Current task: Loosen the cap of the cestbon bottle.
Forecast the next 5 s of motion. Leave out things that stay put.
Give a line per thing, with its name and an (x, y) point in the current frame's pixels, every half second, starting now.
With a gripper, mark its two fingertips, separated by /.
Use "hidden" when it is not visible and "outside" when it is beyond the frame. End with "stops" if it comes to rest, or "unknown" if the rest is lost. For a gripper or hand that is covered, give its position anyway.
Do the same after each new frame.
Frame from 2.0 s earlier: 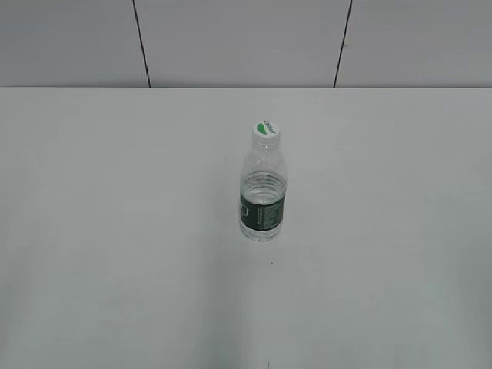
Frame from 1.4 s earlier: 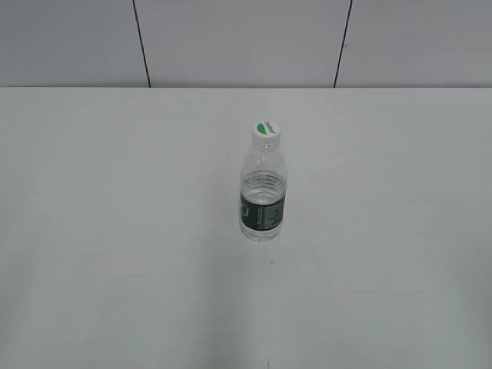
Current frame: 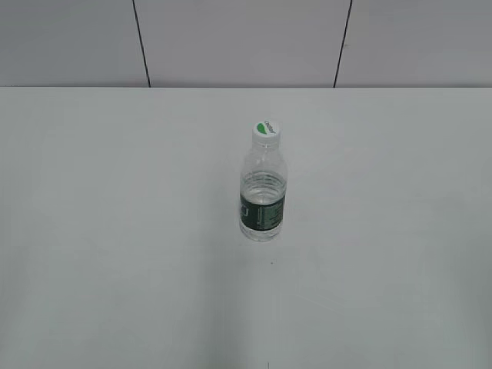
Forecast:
robot's left gripper: outside outside outside outside (2, 103)/(40, 113) (106, 139)/(128, 152) (145, 158)/(158, 180) (189, 163)/(201, 187) (225, 172)/(237, 202) (239, 175)/(253, 205) (251, 181)/(265, 212)

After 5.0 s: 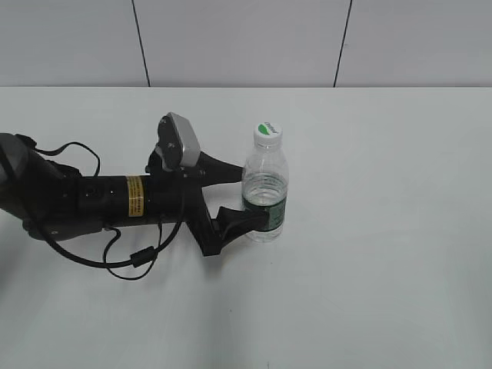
clear water bottle with green label: (265, 188) (265, 188) (265, 186) (266, 189) (269, 194) (269, 195) stops
white and green bottle cap: (268, 133) (268, 133) (267, 132) (269, 136) (272, 141) stops
robot's left gripper: (252, 182)/(267, 212) (265, 183)/(280, 213) (268, 182)/(283, 207) (274, 191)/(284, 211) (277, 197)/(285, 218) (277, 198)/(286, 219) stops
robot's right gripper: outside outside outside outside outside outside outside (376, 65)/(409, 60) (274, 118)/(304, 107) (267, 144)/(295, 132) (264, 149)/(292, 136)

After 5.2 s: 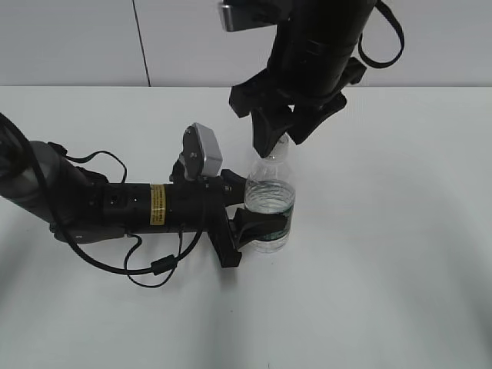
white and green bottle cap: (274, 143) (274, 144) (274, 144) (275, 136) (278, 120) (289, 100) (314, 90) (354, 149) (393, 215) (382, 226) (376, 232)
robot's right gripper: (261, 152)/(289, 140) (264, 153)/(284, 144) (274, 159)/(280, 141) (276, 146)/(264, 125) (288, 139)/(274, 118) (284, 107)/(296, 90) (297, 96)/(320, 89) (382, 133)/(405, 128) (383, 223)/(404, 218) (374, 230)/(396, 226) (363, 228)/(403, 221)

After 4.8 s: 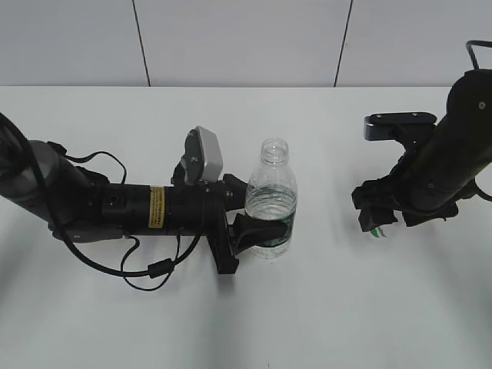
robot's left gripper: (280, 208)/(287, 229) (278, 205)/(288, 239) (249, 216)/(252, 252) (203, 155)/(213, 189) (68, 94)/(102, 118) (18, 128)/(58, 146) (5, 114)/(47, 125) outside outside outside outside
robot's right gripper: (365, 228)/(401, 221) (363, 228)/(403, 221) (364, 215)/(405, 208) (366, 183)/(409, 176) (382, 125)/(425, 109) (407, 117)/(453, 101) (460, 83)/outside outside outside outside outside

